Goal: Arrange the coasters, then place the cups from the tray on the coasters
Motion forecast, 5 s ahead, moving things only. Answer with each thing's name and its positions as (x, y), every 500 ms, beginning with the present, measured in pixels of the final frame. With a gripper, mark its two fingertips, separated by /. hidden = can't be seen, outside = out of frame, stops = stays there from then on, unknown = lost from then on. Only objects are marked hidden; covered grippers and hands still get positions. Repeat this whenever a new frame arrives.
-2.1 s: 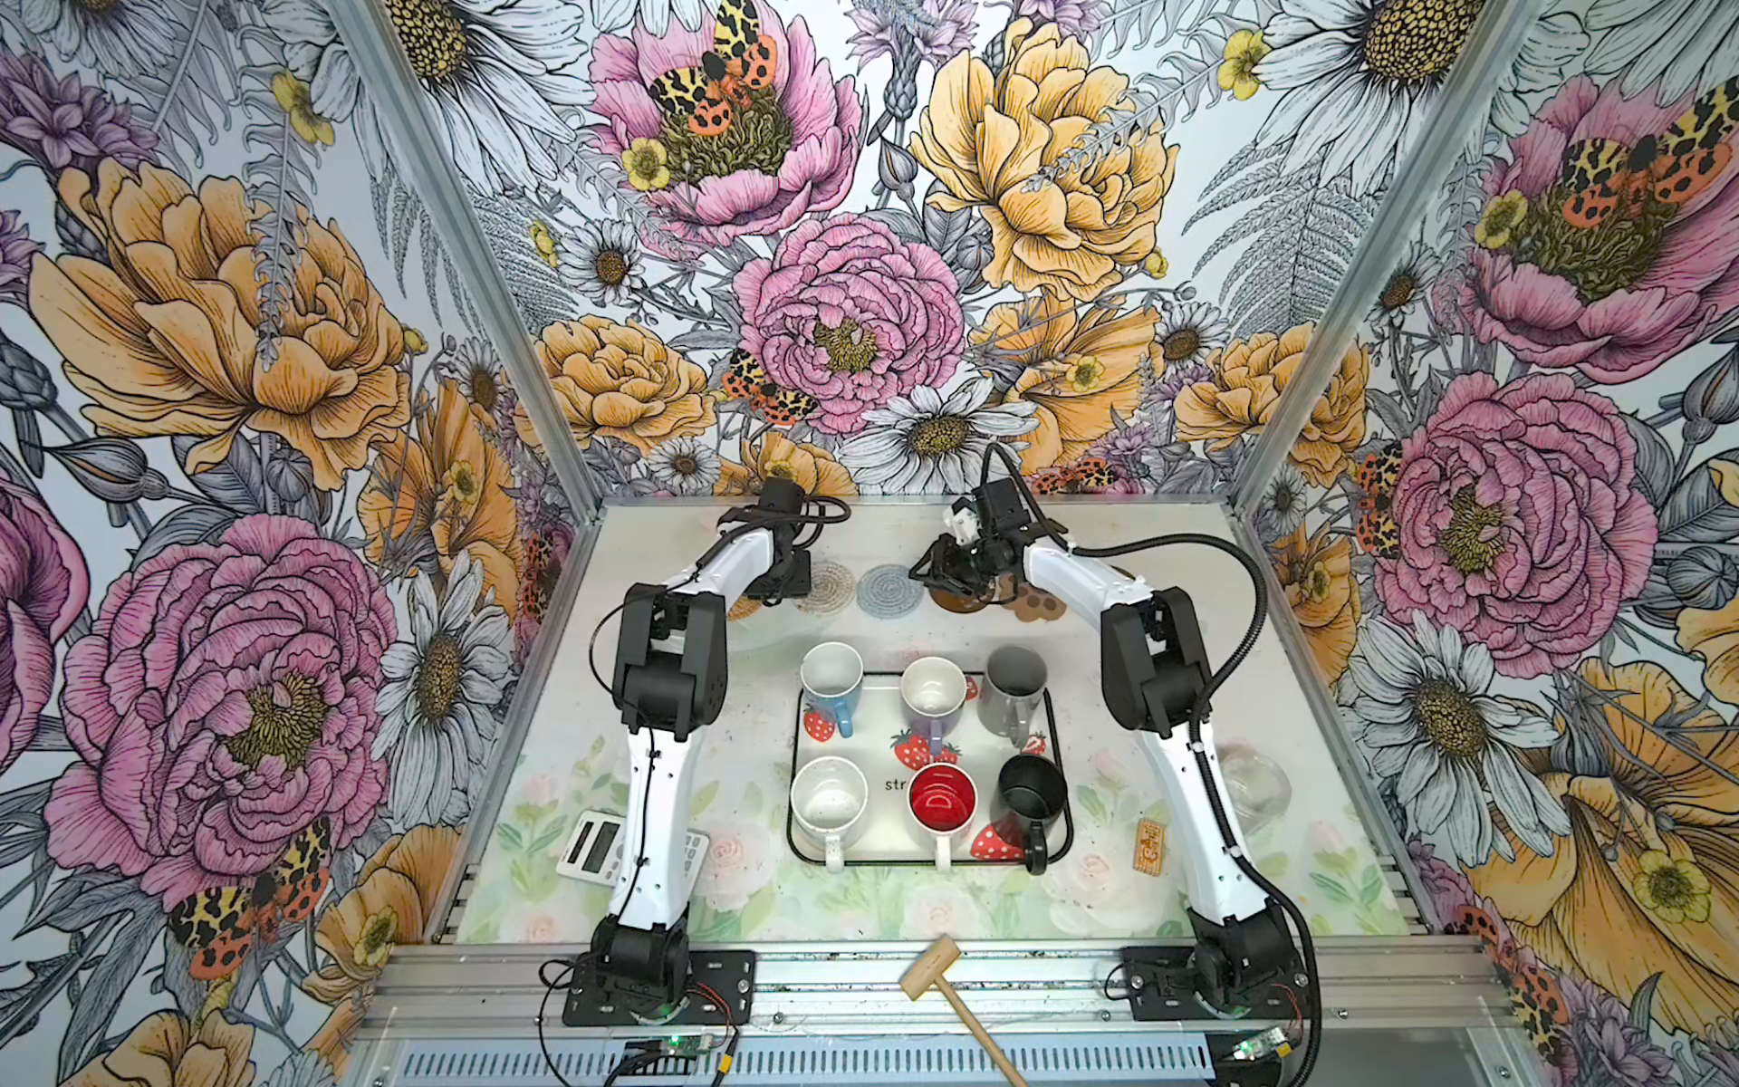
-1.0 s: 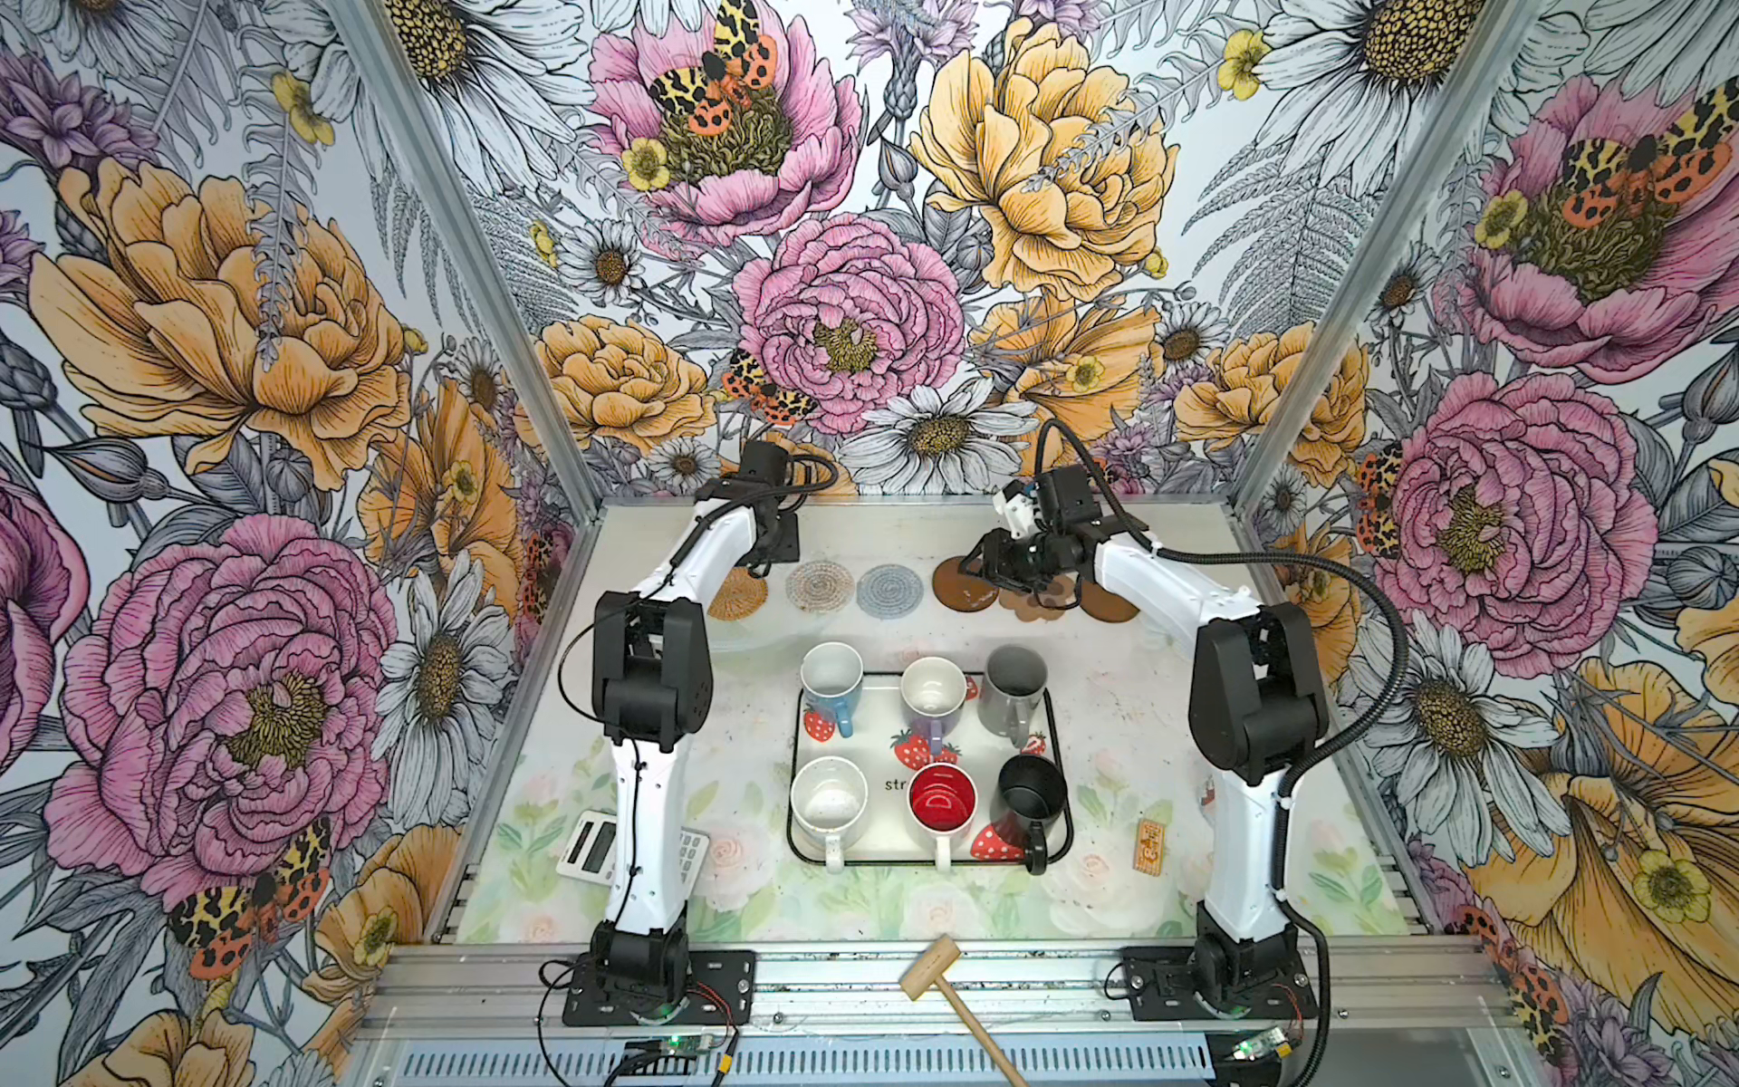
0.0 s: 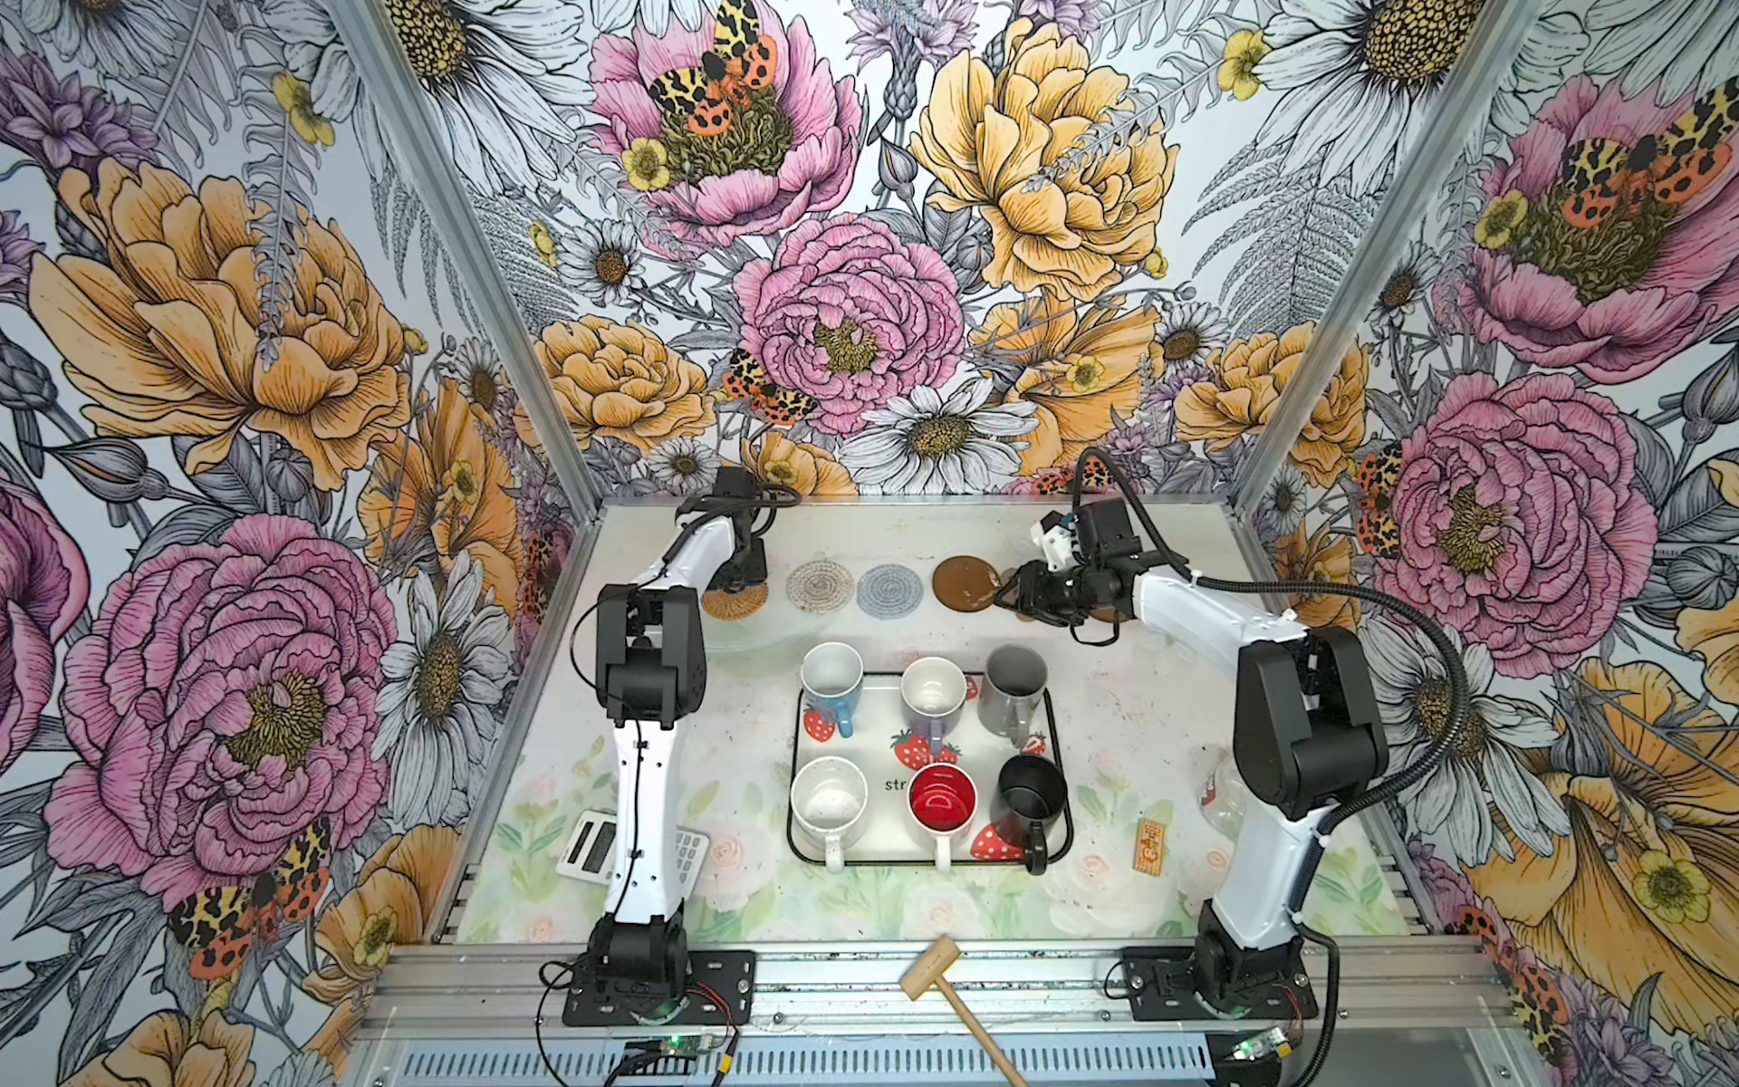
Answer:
left gripper: (726, 587)/(734, 587) (740, 589)/(749, 589) (753, 590)/(761, 590) (754, 581)/(763, 581) (753, 568)/(761, 568) (780, 561)/(800, 562) (818, 555)/(854, 558) (793, 618)/(834, 620) stops
right gripper: (995, 601)/(1000, 595) (992, 603)/(998, 597) (990, 603)/(995, 598) (990, 598)/(995, 593) (991, 592)/(997, 586) (998, 595)/(1008, 584) (1007, 602)/(1023, 584) (1003, 674)/(1029, 655) (1005, 728)/(1040, 714) (1003, 739)/(1040, 728) (1003, 739)/(1038, 728)

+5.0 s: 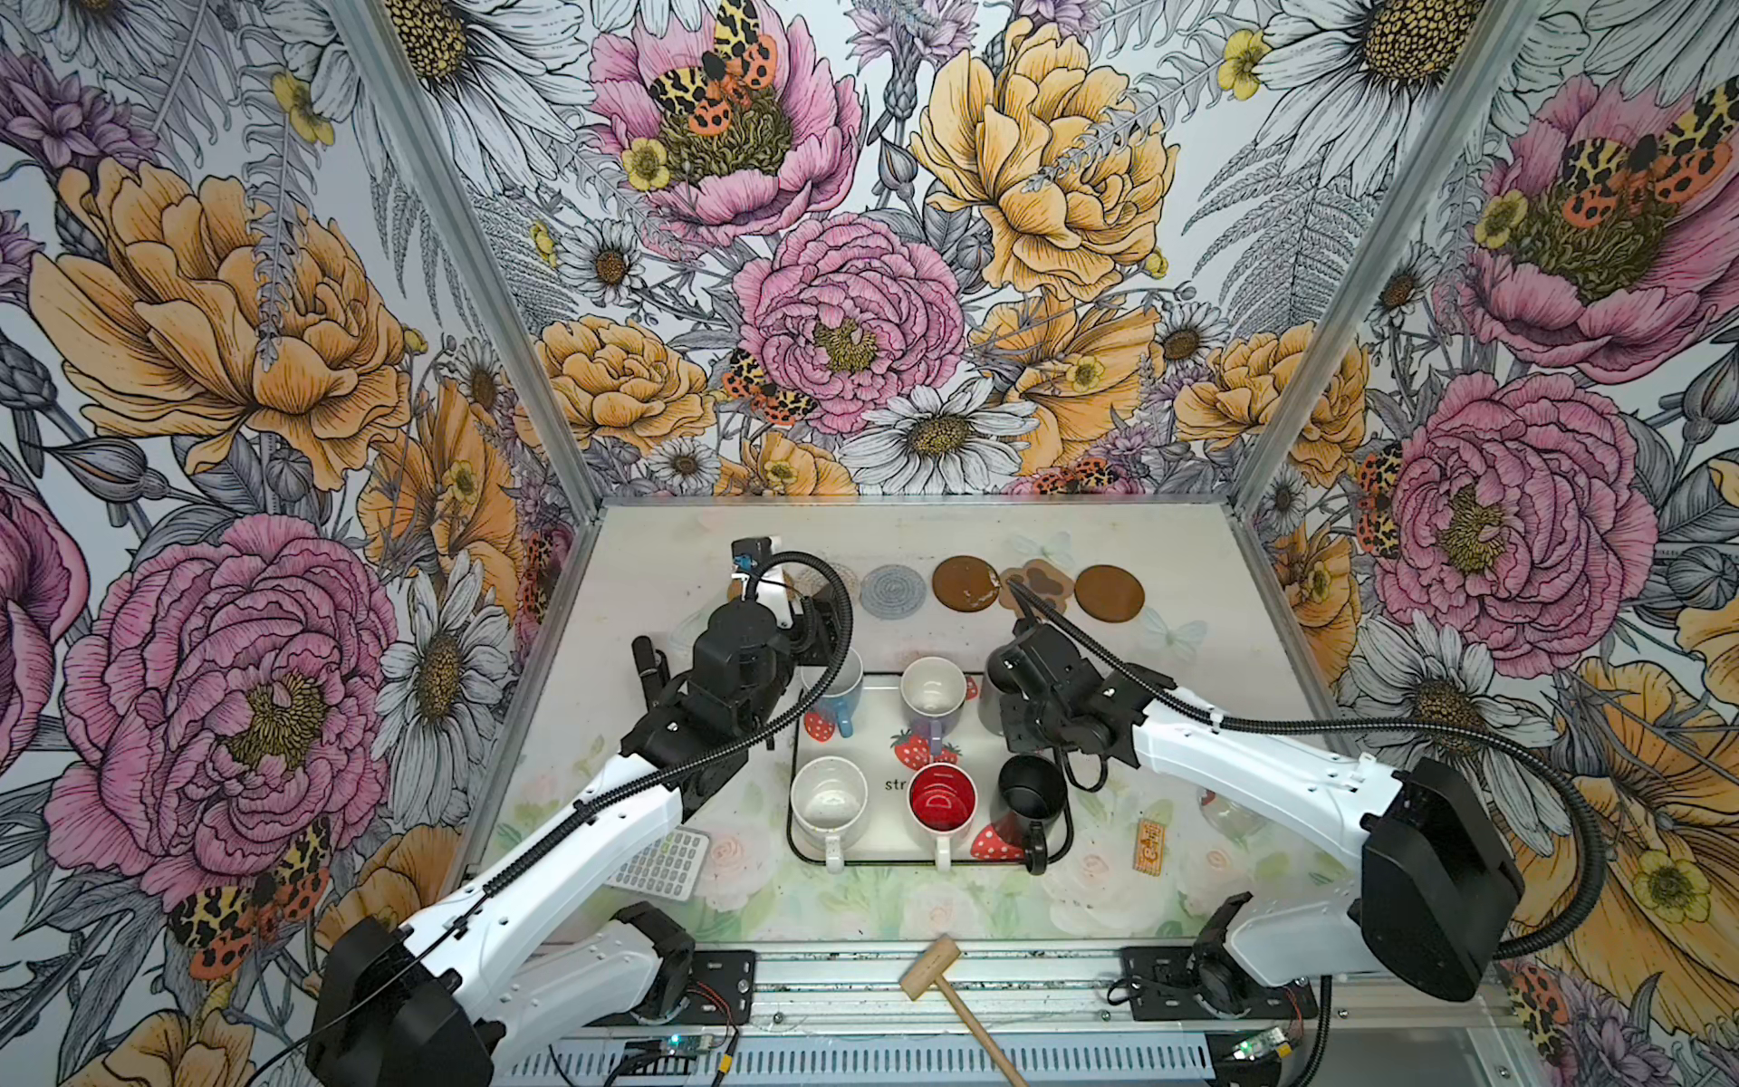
gray mug: (1013, 690) (1013, 690) (1013, 690) (1013, 688) (1029, 643) (1080, 578) (1122, 557) stops
left gripper: (793, 622)/(834, 625) (793, 621)/(834, 624) (793, 620)/(834, 623) (791, 620)/(831, 622) (778, 617)/(819, 620) (768, 617)/(809, 619) stops
right gripper: (1003, 739)/(1038, 728) (1007, 736)/(1032, 728) (1012, 732)/(1027, 728) (1013, 728)/(1024, 726) (1031, 686)/(1041, 683) (1076, 620)/(1087, 618) (1111, 588)/(1122, 585) stops

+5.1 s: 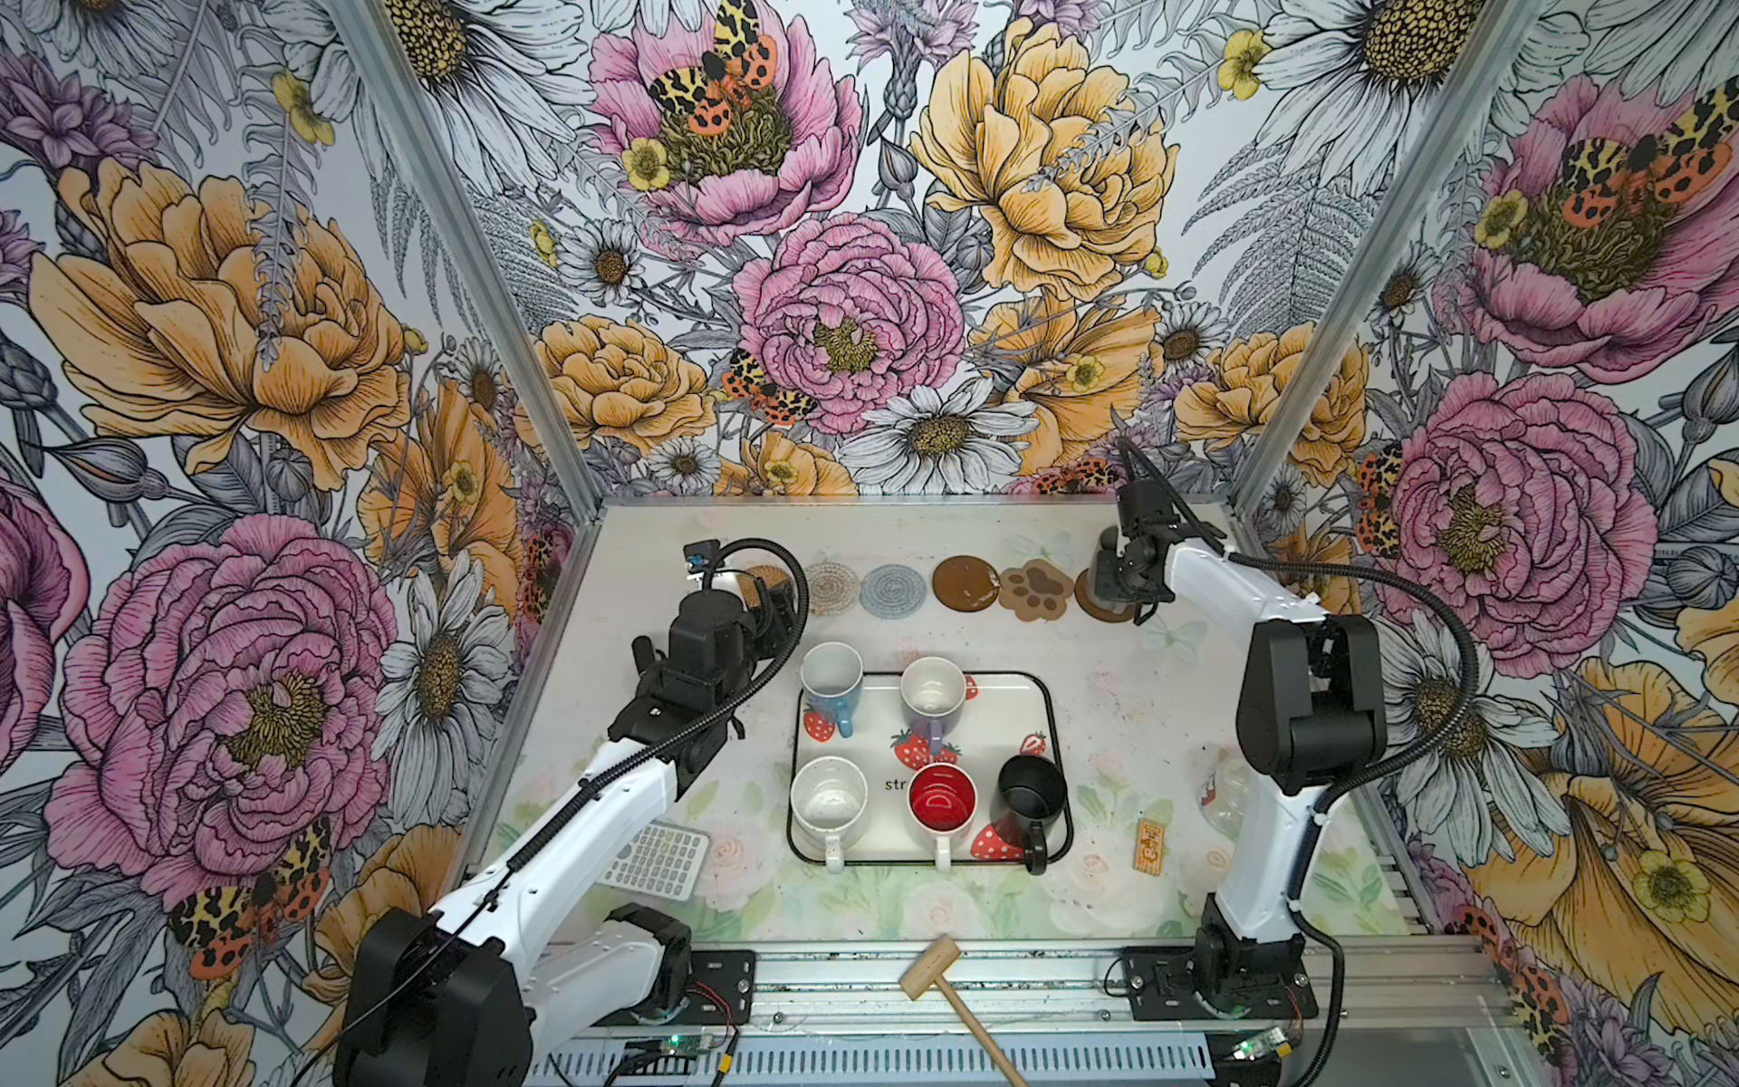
left gripper: (755, 614)/(796, 617) (755, 614)/(796, 617) (755, 614)/(796, 617) (752, 615)/(793, 617) (749, 618)/(789, 621) (758, 617)/(798, 620) (795, 637)/(835, 640) (823, 692)/(863, 695) (826, 717)/(866, 719) stops
right gripper: (1106, 592)/(1117, 590) (1104, 592)/(1119, 590) (1098, 592)/(1129, 592) (1103, 588)/(1139, 588) (1109, 571)/(1145, 569) (1057, 594)/(1091, 587) (1053, 631)/(1086, 623) stops

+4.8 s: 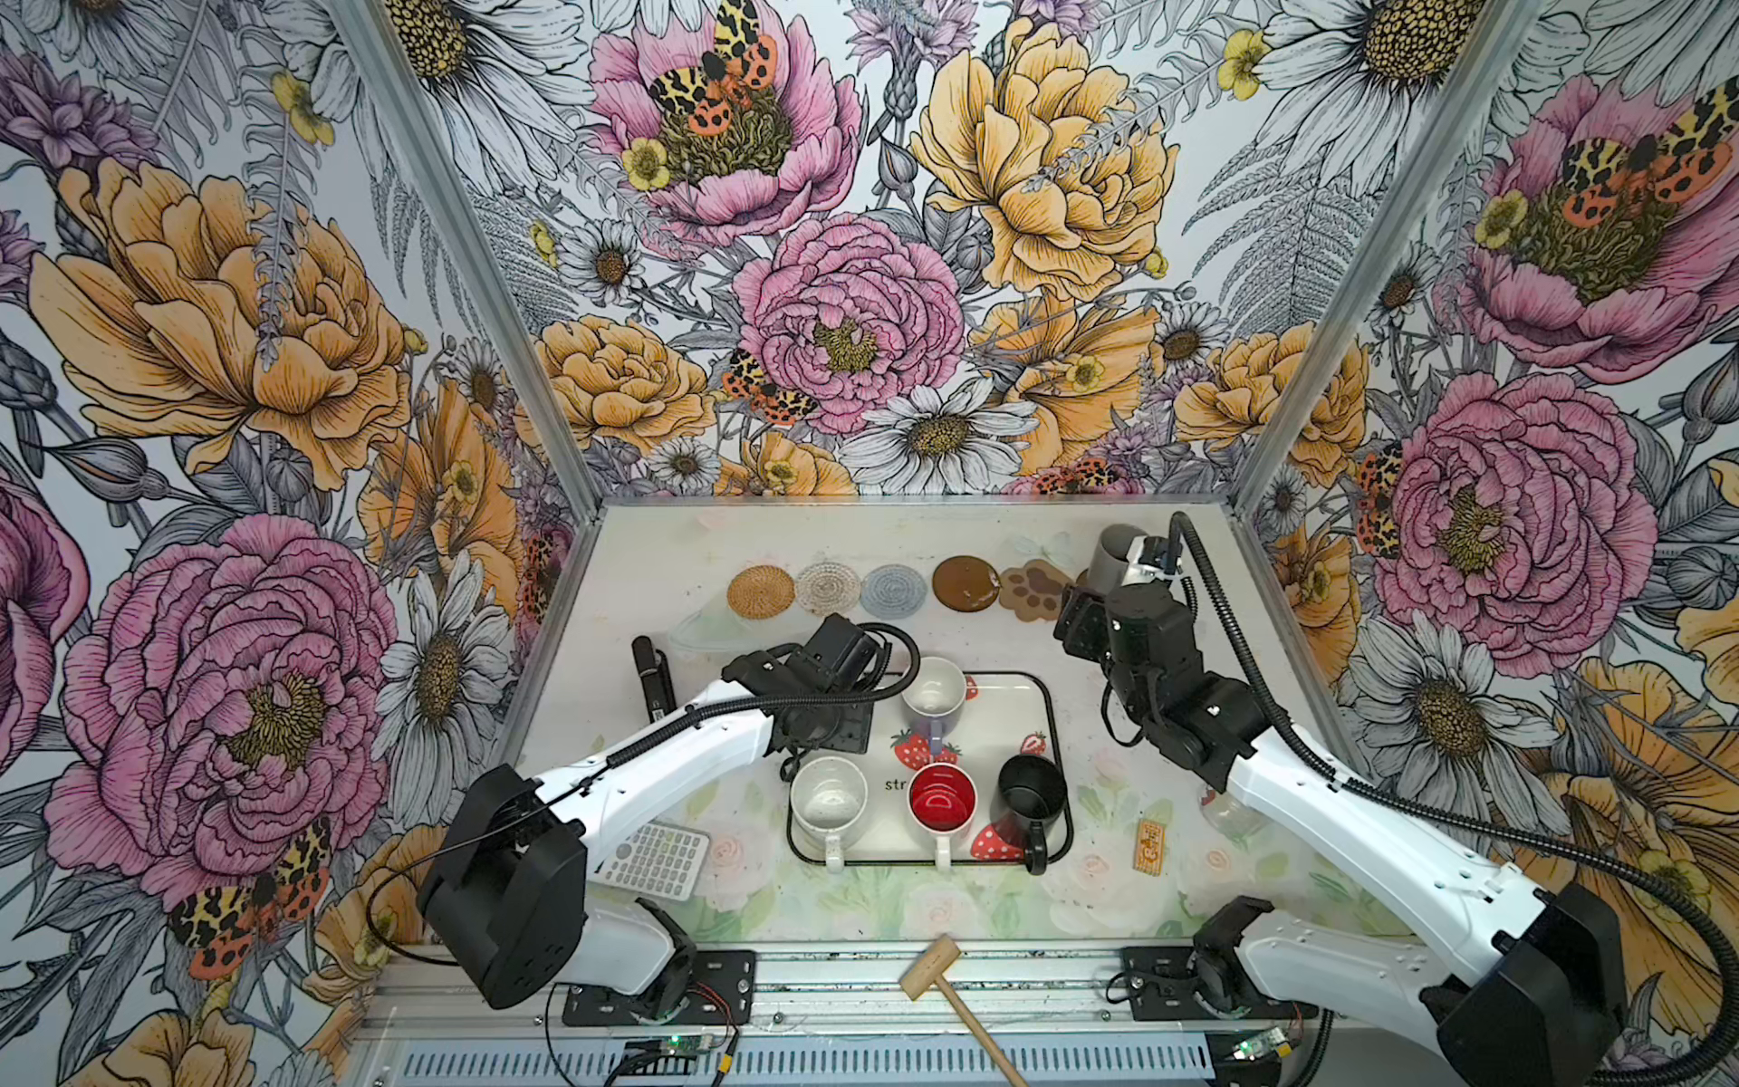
left gripper: (826, 728)/(864, 731) (829, 725)/(861, 728) (834, 722)/(856, 724) (840, 719)/(851, 719) (834, 700)/(845, 700) (817, 648)/(828, 648) (790, 609)/(801, 609) (771, 590)/(781, 590) stops

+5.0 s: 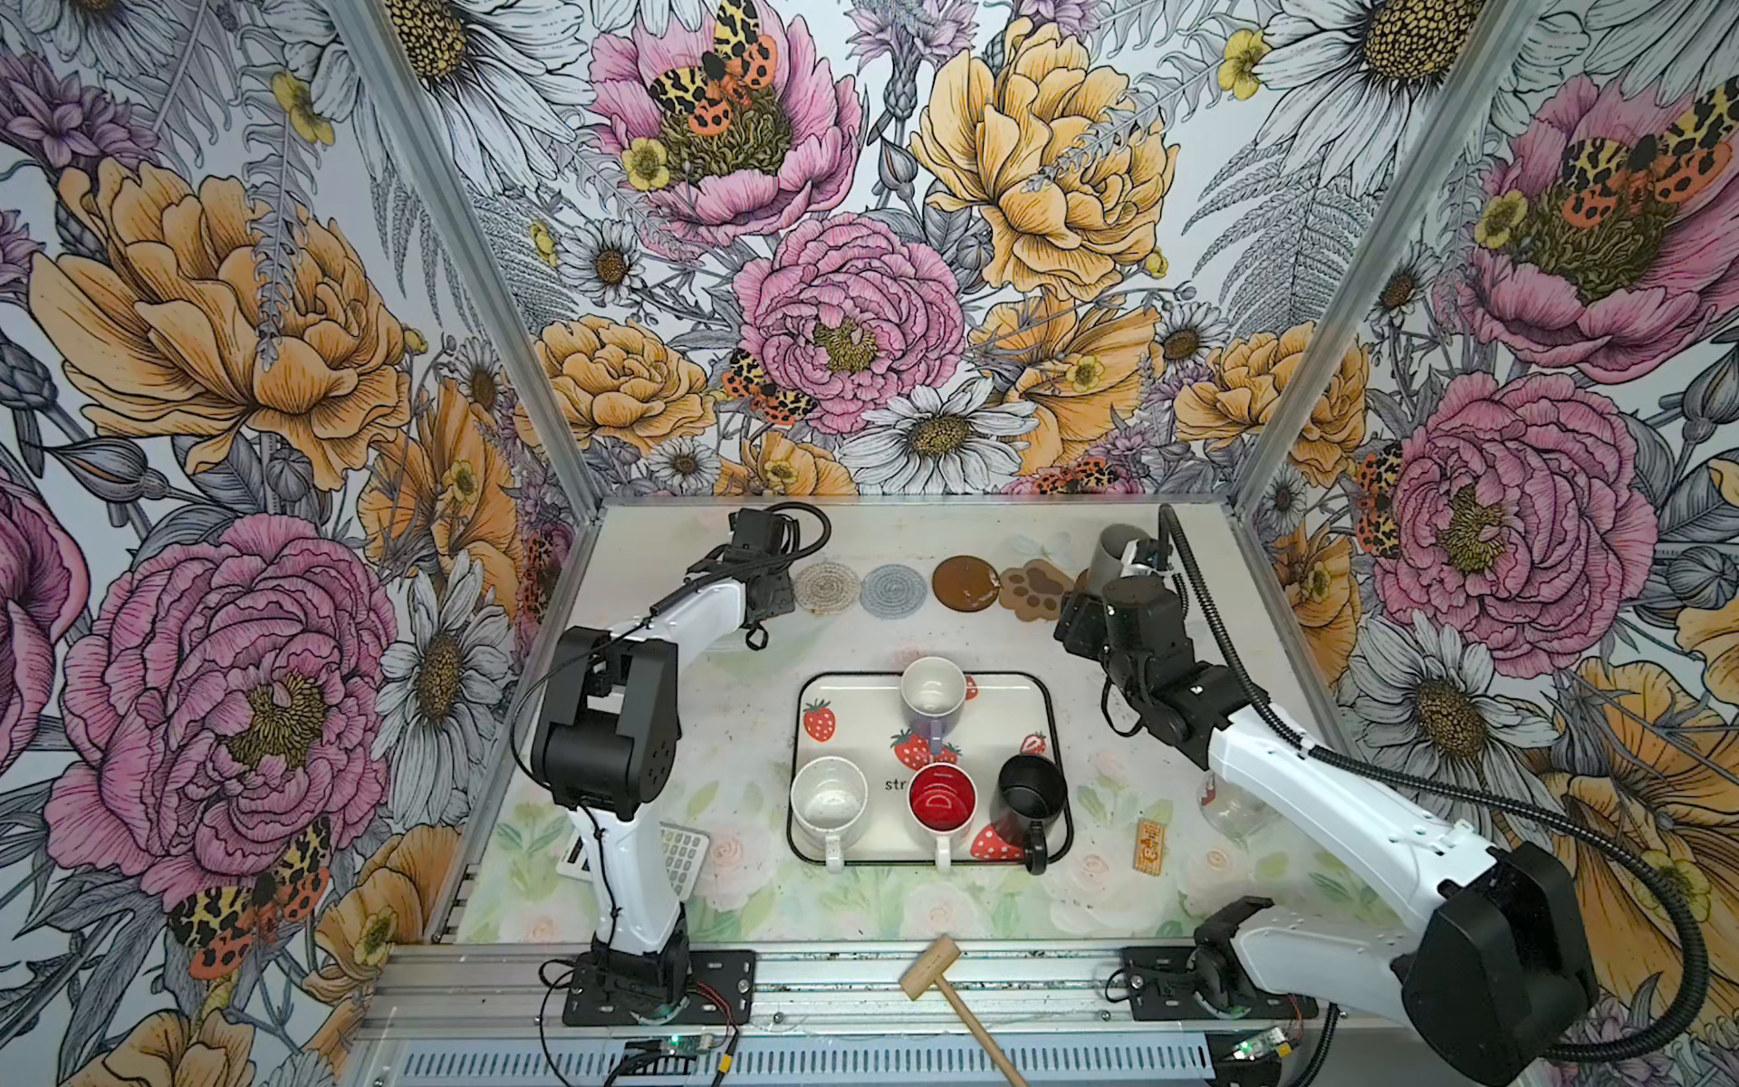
left gripper: (766, 595)/(777, 595) (761, 598)/(785, 598) (755, 595)/(787, 595) (750, 592)/(788, 592) (757, 578)/(795, 580) (771, 592)/(810, 595) (769, 613)/(810, 616) stops
right gripper: (1057, 633)/(1090, 625) (1057, 633)/(1090, 625) (1058, 632)/(1091, 624) (1060, 630)/(1092, 622) (1017, 638)/(1047, 622) (950, 703)/(980, 687) (920, 751)/(956, 740) (920, 750)/(954, 741) (924, 746)/(950, 739) stops

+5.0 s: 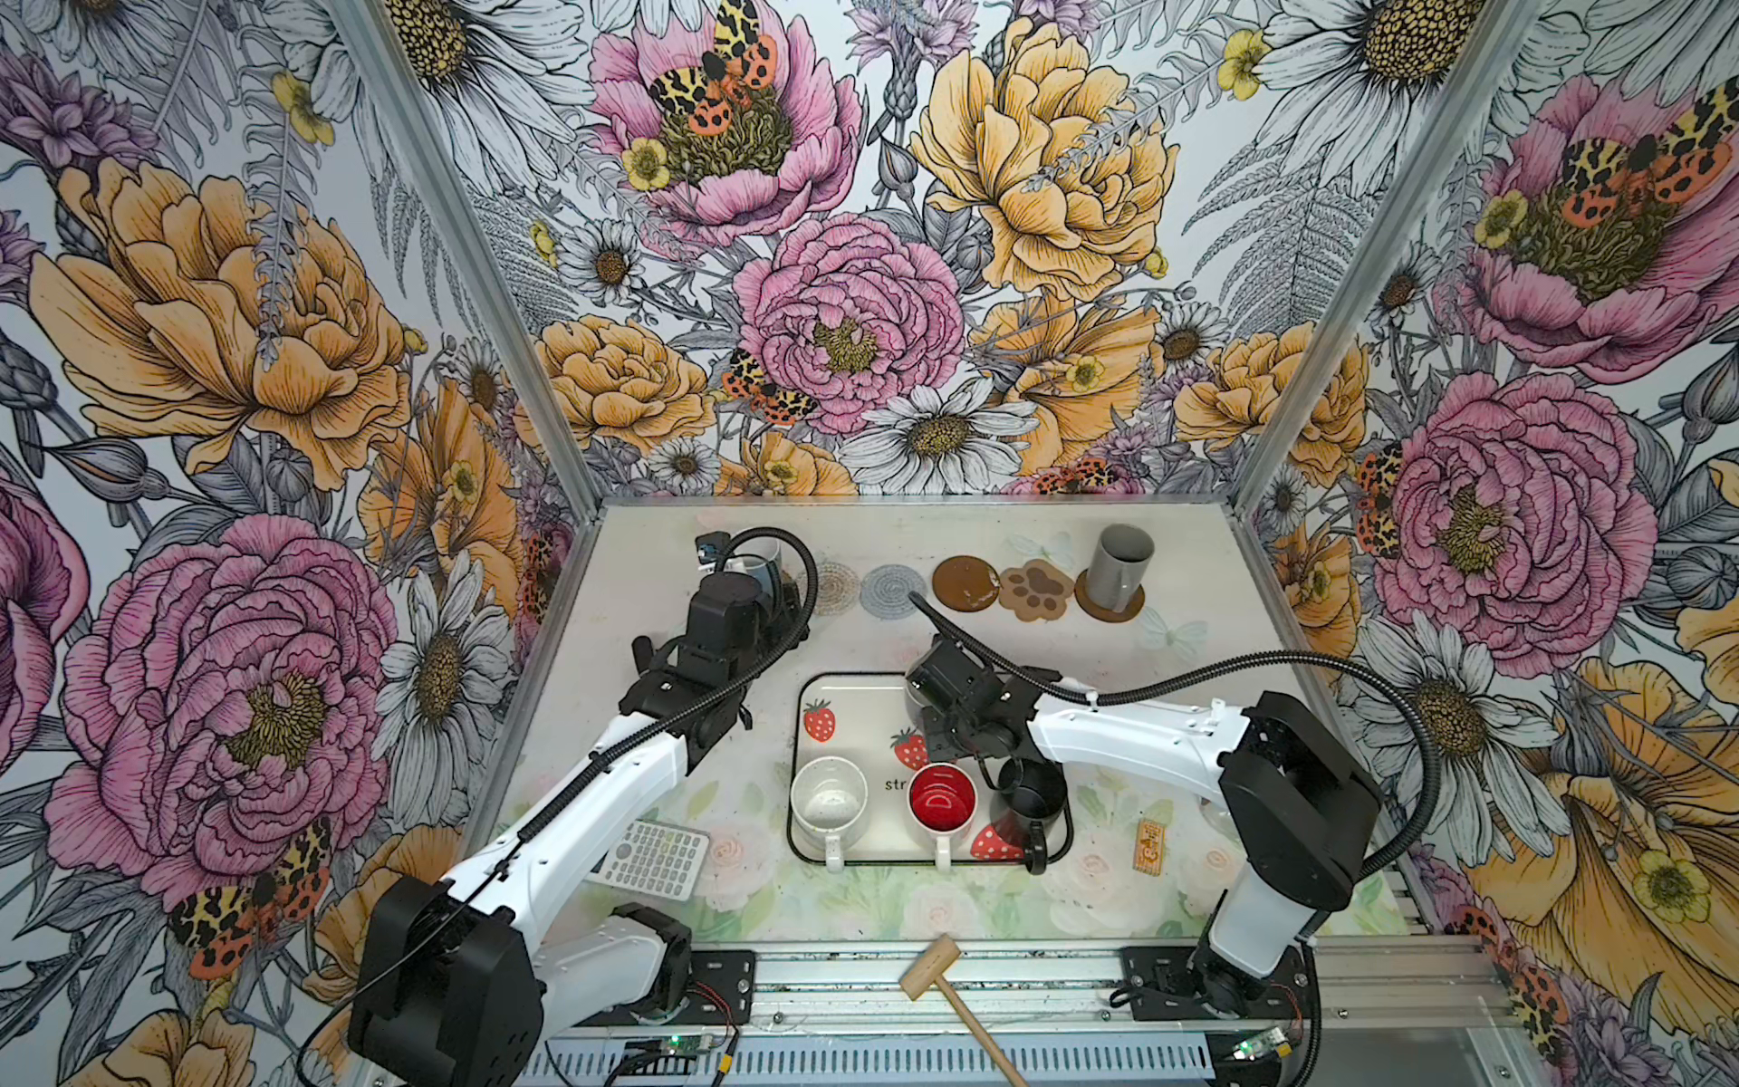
lavender mug with white interior: (932, 698) (951, 663) (1013, 584) (1035, 569) stops
right gripper: (932, 742)/(943, 739) (954, 709)/(965, 707) (1013, 630)/(1024, 628) (1033, 605)/(1044, 603) (1039, 593)/(1050, 590) (1036, 595)/(1047, 592) (1034, 597)/(1045, 594) (1033, 598)/(1043, 595) (1030, 598)/(1047, 595) (1024, 598)/(1057, 595) (1035, 595)/(1071, 592)

